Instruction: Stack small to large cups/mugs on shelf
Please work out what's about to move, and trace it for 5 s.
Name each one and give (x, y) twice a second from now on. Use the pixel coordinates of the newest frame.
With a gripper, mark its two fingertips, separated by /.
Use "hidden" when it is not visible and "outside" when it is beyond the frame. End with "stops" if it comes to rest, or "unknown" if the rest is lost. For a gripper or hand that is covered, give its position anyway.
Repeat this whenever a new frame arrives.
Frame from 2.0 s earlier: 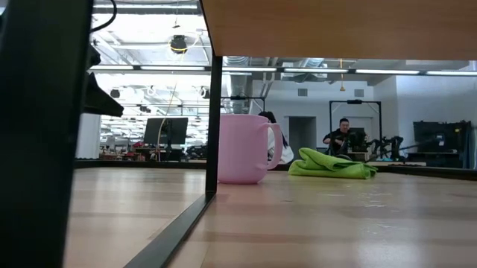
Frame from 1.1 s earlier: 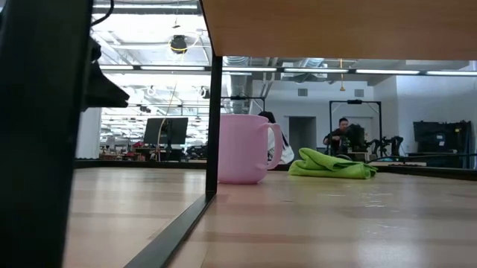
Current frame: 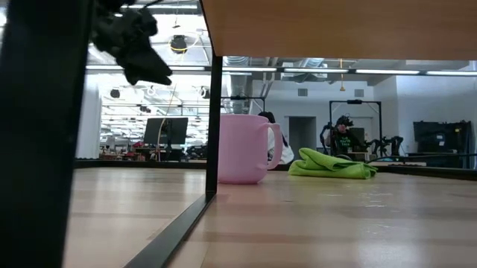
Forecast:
pink plastic mug: (246, 149) (246, 149) (246, 149) (246, 149) (246, 149) (246, 149) (250, 149) (255, 149) (259, 149) (281, 150) (299, 150)
left gripper: (171, 72)/(170, 83) (177, 115)/(176, 123) (183, 138)/(183, 139) (189, 136)/(188, 135) (180, 155)/(185, 151) (195, 152)/(196, 149) (211, 142)/(211, 142) (225, 132)/(225, 134) (230, 125)/(227, 131) (252, 126)/(250, 132) (262, 124)/(259, 130)

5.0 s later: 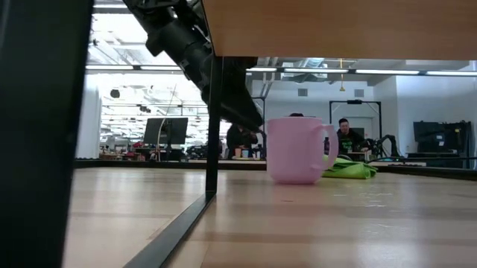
left gripper: (262, 124)/(259, 130) (256, 141)/(254, 141) (224, 117)/(221, 121) (197, 97)/(192, 104) (157, 72)/(154, 80) (141, 77)/(140, 85) (134, 79)/(134, 87) (134, 80)/(134, 88) (134, 83)/(133, 91) (133, 88)/(132, 96) (133, 89)/(131, 98)

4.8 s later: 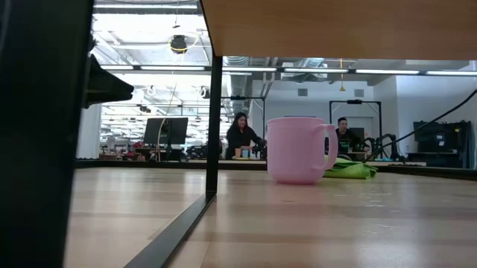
left gripper: (133, 89)/(131, 97) (132, 91)/(130, 99) (131, 93)/(130, 101) (130, 98)/(129, 105) (130, 99)/(130, 103) stops
right gripper: outside outside outside (289, 69)/(286, 67) (277, 71)/(274, 69) (284, 96)/(277, 93) (288, 111)/(279, 107) (289, 121)/(280, 117) (294, 132)/(284, 127) (293, 142)/(285, 136) (291, 144)/(284, 137)

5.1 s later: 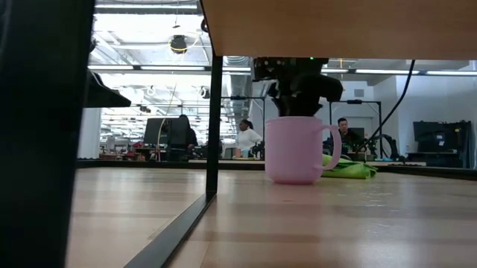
pink plastic mug: (299, 150) (299, 150) (303, 150) (318, 90) (359, 69) (396, 41) hidden hidden hidden hidden hidden
right gripper: (291, 144)/(283, 137) (289, 139)/(284, 135) (297, 141)/(294, 138) (317, 83)/(314, 80) (356, 60)/(353, 57) (391, 31)/(388, 29) outside outside outside outside outside

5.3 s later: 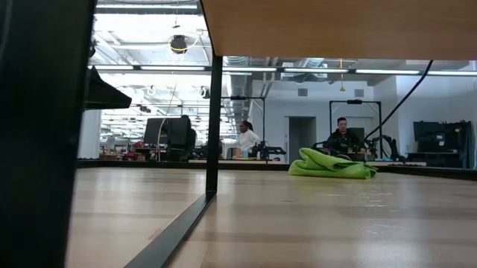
left gripper: (131, 99)/(129, 106) (131, 99)/(129, 106) (131, 99)/(129, 106) (131, 99)/(129, 106) (131, 99)/(129, 106) (131, 99)/(129, 106) (131, 99)/(129, 106) (131, 98)/(129, 106) (131, 98)/(129, 105) (132, 97)/(130, 103) (133, 92)/(132, 95)

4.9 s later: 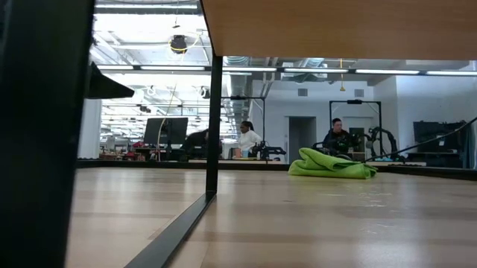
left gripper: (133, 92)/(132, 95) (133, 92)/(132, 95) (133, 92)/(132, 96) (133, 93)/(131, 97) (132, 93)/(131, 98) (131, 93)/(132, 98) (130, 92)/(132, 98) (133, 92)/(132, 95) (134, 88)/(133, 91) (135, 81)/(135, 84) (135, 75)/(136, 80)

